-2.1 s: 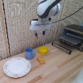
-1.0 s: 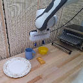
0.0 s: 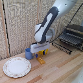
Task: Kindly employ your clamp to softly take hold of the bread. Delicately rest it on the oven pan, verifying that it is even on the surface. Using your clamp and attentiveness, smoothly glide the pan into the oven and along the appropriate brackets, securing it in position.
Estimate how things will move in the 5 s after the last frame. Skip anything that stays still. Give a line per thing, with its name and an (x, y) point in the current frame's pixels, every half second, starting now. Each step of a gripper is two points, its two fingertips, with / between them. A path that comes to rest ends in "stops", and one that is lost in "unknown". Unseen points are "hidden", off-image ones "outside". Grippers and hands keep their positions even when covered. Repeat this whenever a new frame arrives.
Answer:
small orange bread loaf: (41, 61) (41, 61) (41, 61) (41, 60) (41, 56) (41, 46) (41, 41) (42, 37) (49, 33) (54, 30) (56, 30)
gripper: (44, 54)/(38, 56) (45, 58)/(39, 60) (45, 60)/(39, 62) (44, 60)/(40, 62) (44, 55)/(40, 57) (45, 46)/(40, 47) (44, 41)/(39, 41) (45, 38)/(40, 37) (52, 33)/(48, 33) (57, 31)/(53, 30) (58, 31)/(54, 30)

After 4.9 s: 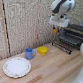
small orange bread loaf: (56, 30) (57, 29) (62, 28) (65, 30) (65, 33) (66, 35) (68, 37) (68, 38) stops
gripper: (58, 31)/(55, 30) (59, 30)/(56, 29) (65, 29)/(61, 28) (67, 30)/(64, 30) (67, 33)/(64, 33) (70, 36)/(66, 35) (71, 37)/(67, 37) (71, 36)/(66, 35) (72, 25)/(65, 26) (73, 18)/(66, 18) (76, 14)/(68, 15)

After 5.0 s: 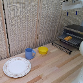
gripper: (76, 14)/(68, 15) (77, 12)/(69, 14) (73, 11)/(65, 14) (72, 11)/(64, 15) (71, 11)/(64, 16) (73, 13)/(66, 18) (72, 17)/(65, 22) (70, 19)/(65, 25) (70, 21)/(66, 27) (64, 26)/(61, 32) (60, 29)/(58, 35)

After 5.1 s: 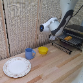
small orange bread loaf: (68, 38) (68, 38) (68, 38) (68, 38) (68, 38) (68, 38) (68, 38) (68, 37) (69, 37) (71, 37) hidden
grey ridged oven pan: (71, 39) (71, 39) (71, 39) (71, 39) (71, 39) (71, 39) (71, 39) (71, 38) (72, 37) (74, 37) (77, 36)
gripper: (60, 29)/(58, 35) (61, 32)/(59, 38) (63, 34)/(61, 40) (65, 37)/(63, 43) (66, 38)/(65, 43) (67, 39)/(65, 44) (66, 40)/(66, 41) (66, 38)/(66, 39) (67, 38)/(67, 39) (70, 37)/(70, 39) (73, 36)/(73, 38)

